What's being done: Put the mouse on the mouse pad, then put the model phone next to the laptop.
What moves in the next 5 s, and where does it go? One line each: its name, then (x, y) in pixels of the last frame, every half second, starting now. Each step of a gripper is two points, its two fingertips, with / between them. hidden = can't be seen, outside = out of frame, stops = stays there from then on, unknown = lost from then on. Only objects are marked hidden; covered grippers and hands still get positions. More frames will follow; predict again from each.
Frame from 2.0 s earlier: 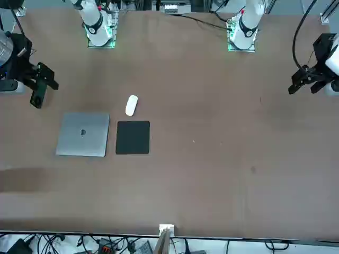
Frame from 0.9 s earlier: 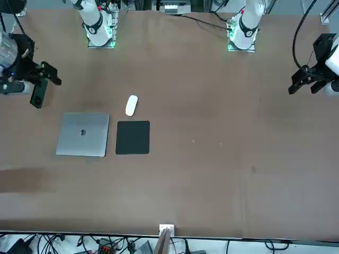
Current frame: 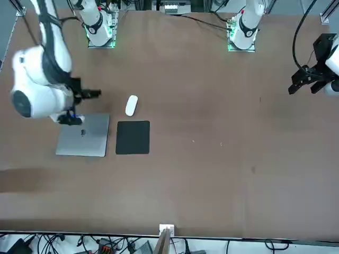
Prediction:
left gripper: (101, 93)/(96, 97) (130, 107)/(126, 109) (133, 105)/(127, 106) (137, 104)/(128, 102) (140, 104)/(126, 103) (139, 105)/(126, 104) (138, 106)/(126, 104) (137, 106)/(127, 105) (137, 107)/(126, 105) (137, 108)/(126, 106) (137, 110)/(126, 108)

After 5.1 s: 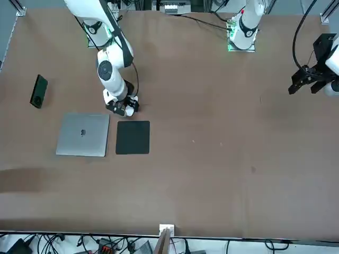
white computer mouse: (131, 106) (127, 110) (126, 123) (127, 135) (130, 137) (131, 138) stops
left gripper: (137, 110)/(126, 108) (133, 113)/(122, 111) (132, 125)/(122, 124) (133, 135)/(123, 135) (136, 135)/(125, 135) (137, 136)/(127, 136) (138, 136)/(126, 136) (123, 130)/(112, 131) (93, 119)/(83, 121) (63, 108)/(55, 111) (44, 101)/(37, 105)

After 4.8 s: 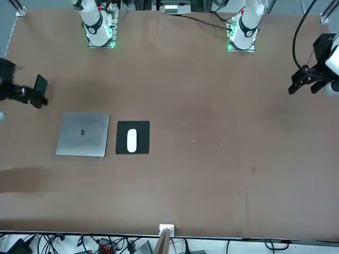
dark green model phone: (39, 92) (39, 92) (39, 92) (39, 92) (39, 92) (38, 92) (37, 92) (37, 102) (37, 112) (40, 118) (43, 122)
left gripper: (48, 103)/(40, 106) (39, 100)/(35, 103) (31, 97)/(29, 100) (30, 92)/(29, 95) (37, 88)/(35, 91) (40, 86)/(38, 89) (41, 86)/(39, 88) (41, 96)/(40, 99) (42, 107)/(41, 110) (45, 113)/(43, 115) (48, 117)/(46, 119)

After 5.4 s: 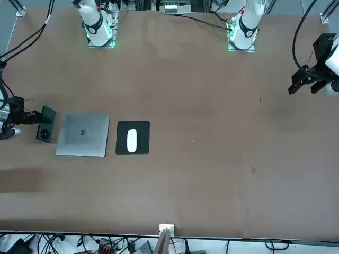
dark green model phone: (46, 124) (47, 128) (49, 132) (50, 135) (53, 133) (53, 132) (52, 132) (51, 132) (51, 132) stops
left gripper: (51, 120)/(49, 122) (52, 124)/(50, 126) (54, 128)/(52, 130) (55, 132)/(53, 133) (57, 129)/(55, 131) (57, 128)/(55, 130) (56, 128)/(54, 130) (56, 128)/(53, 130) (55, 126)/(52, 129) (41, 123)/(32, 127) (41, 120)/(36, 124)

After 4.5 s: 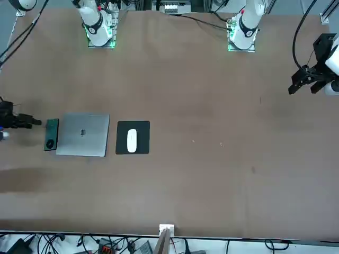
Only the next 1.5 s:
left gripper: (41, 123)/(32, 127) (41, 120)/(36, 124) (43, 113)/(38, 115) (54, 92)/(33, 93)

